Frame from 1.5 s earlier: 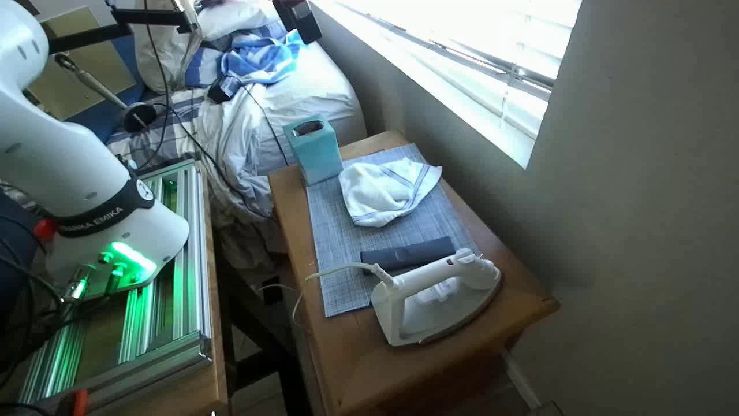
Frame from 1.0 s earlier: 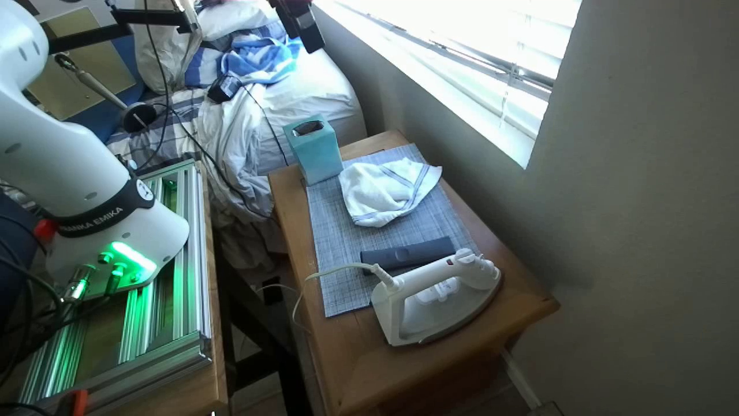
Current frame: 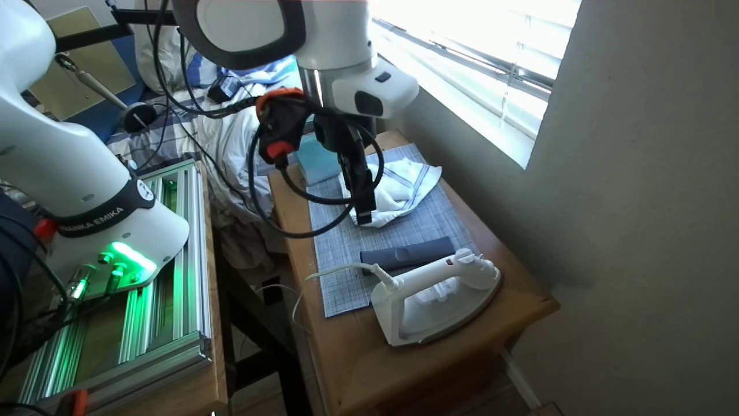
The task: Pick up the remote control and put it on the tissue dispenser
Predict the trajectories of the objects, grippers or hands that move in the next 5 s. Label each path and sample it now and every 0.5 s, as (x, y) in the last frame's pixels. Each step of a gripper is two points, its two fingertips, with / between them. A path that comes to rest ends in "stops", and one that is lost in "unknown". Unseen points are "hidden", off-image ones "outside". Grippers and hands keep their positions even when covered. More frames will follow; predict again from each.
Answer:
black remote control: (408, 255) (408, 255) (408, 255) (408, 255) (408, 255) (408, 255) (408, 255) (408, 249) (408, 242) (408, 234) (398, 224)
gripper: (363, 221)/(352, 187) (365, 218)/(355, 184) (380, 227)/(369, 194) (393, 257)/(379, 224) (404, 262)/(392, 231) (405, 261)/(394, 231) (414, 265)/(402, 234) (409, 270)/(399, 242) (407, 263)/(401, 245) (408, 249)/(402, 230) (398, 239)/(391, 220)

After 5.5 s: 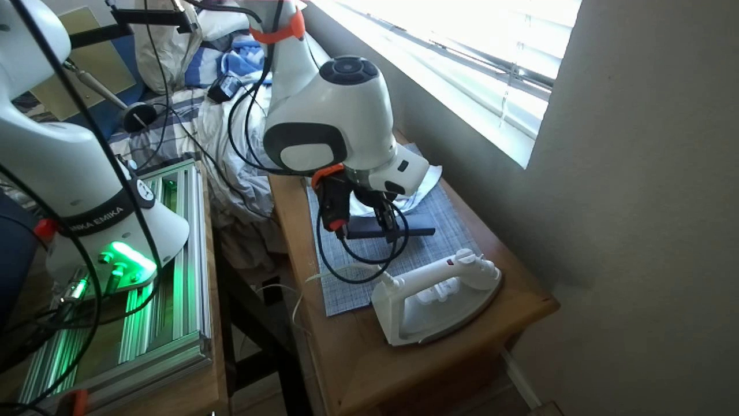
black remote control: (390, 226) (395, 236) (394, 236) (394, 236) (394, 236) (394, 236) (394, 236) (395, 238) (391, 235) (387, 233) (393, 242)
gripper: (390, 240)/(383, 222) (398, 251)/(390, 228) (397, 254)/(388, 222) (393, 248)/(389, 215) (398, 257)/(398, 222) (395, 258)/(395, 226) (392, 251)/(392, 228) (391, 249)/(391, 231) (386, 235)/(385, 217) (385, 244)/(385, 225) (392, 260)/(391, 233)

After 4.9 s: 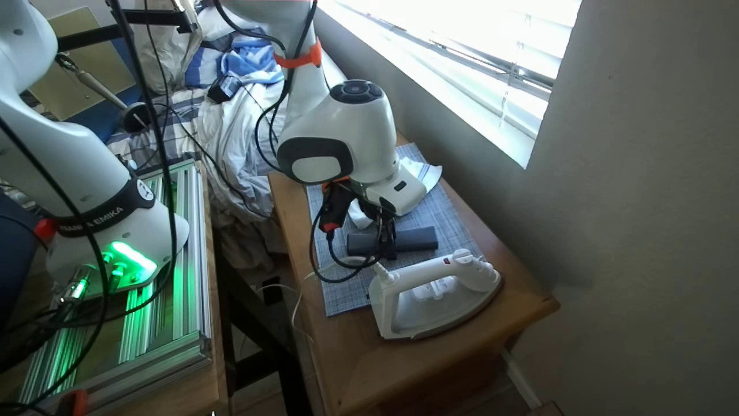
black remote control: (393, 242) (393, 242) (393, 241) (383, 227) (361, 204) (332, 166) (314, 131) (304, 115) (298, 114) stops
gripper: (391, 258)/(390, 234) (395, 260)/(394, 234) (396, 255)/(395, 237) (390, 241)/(387, 223) (370, 225)/(365, 208) (338, 175)/(330, 161) (324, 140)/(315, 127) (313, 123)/(304, 111) (310, 124)/(300, 112) (301, 131)/(287, 123) (312, 122)/(295, 119)

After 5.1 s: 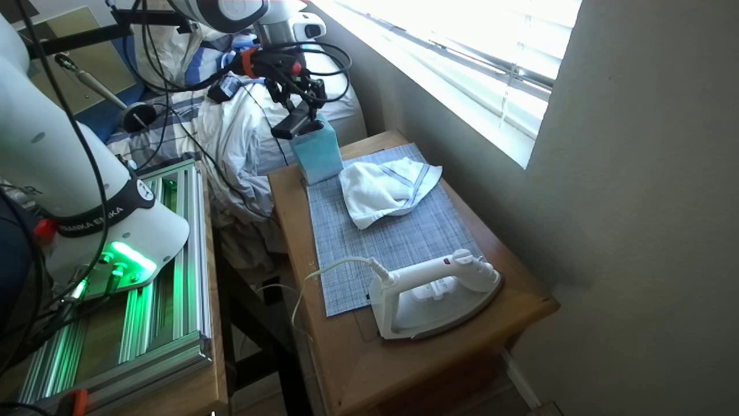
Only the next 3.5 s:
gripper: (314, 120)/(296, 117) (314, 122)/(297, 119) (314, 126)/(297, 124) (315, 127)/(298, 124) (317, 129)/(300, 126) (321, 127)/(294, 122) (327, 116)/(297, 112) (354, 97)/(328, 89)

